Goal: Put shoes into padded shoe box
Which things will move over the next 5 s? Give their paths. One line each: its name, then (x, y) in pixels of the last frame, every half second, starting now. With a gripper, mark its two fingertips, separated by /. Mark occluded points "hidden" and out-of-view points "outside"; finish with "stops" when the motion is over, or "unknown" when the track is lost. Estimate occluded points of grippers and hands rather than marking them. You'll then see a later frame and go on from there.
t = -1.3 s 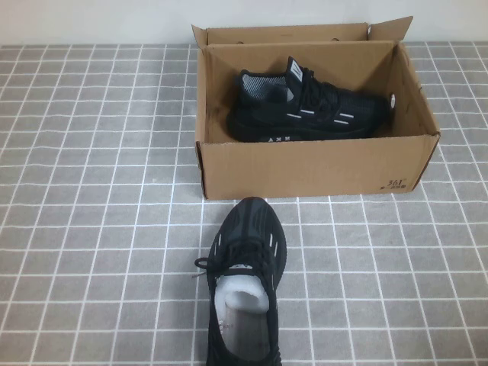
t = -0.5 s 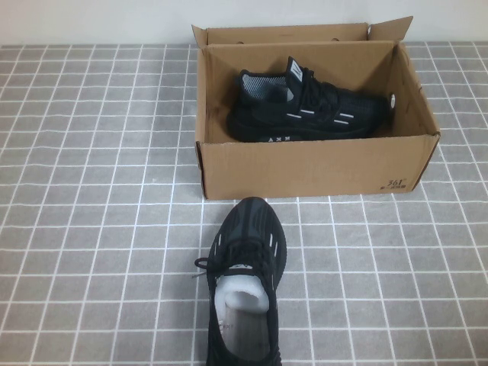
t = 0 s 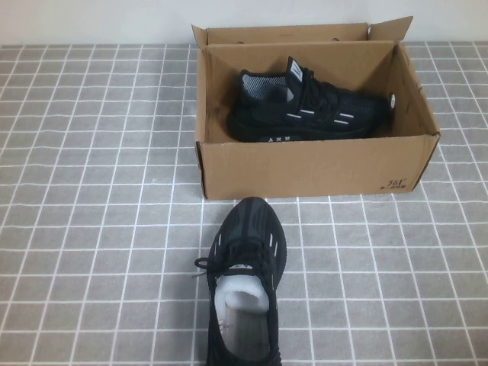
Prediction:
robot's left gripper: outside outside outside outside (23, 103)/(23, 103) (165, 187)/(165, 187) (196, 207)/(200, 215) (237, 246)/(247, 296) (253, 248)/(259, 294) (256, 249)/(260, 279) (257, 247)/(258, 247)

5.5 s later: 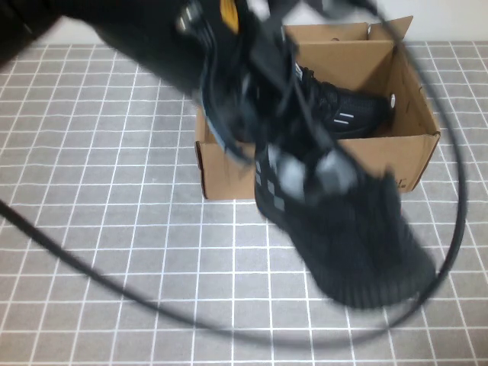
black sneaker with white stuffing: (338, 213) (290, 99) (296, 102) (301, 106) (310, 108) (324, 109) (321, 122) (318, 128) stops
robot's left gripper: (307, 127)/(307, 127) (281, 33)/(281, 33) (307, 15)/(308, 15) (321, 40)/(321, 40) (325, 72)/(325, 71) (347, 66)/(348, 66) (337, 51)/(347, 48) (285, 11)/(288, 12) outside (39, 58)/(40, 58) (9, 245)/(9, 246)

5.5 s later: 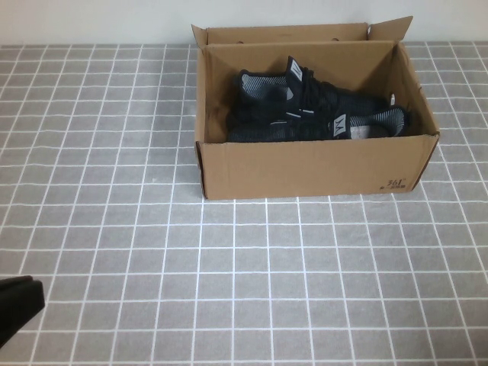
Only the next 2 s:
robot's left gripper: (34, 286)/(34, 287) outside outside outside outside

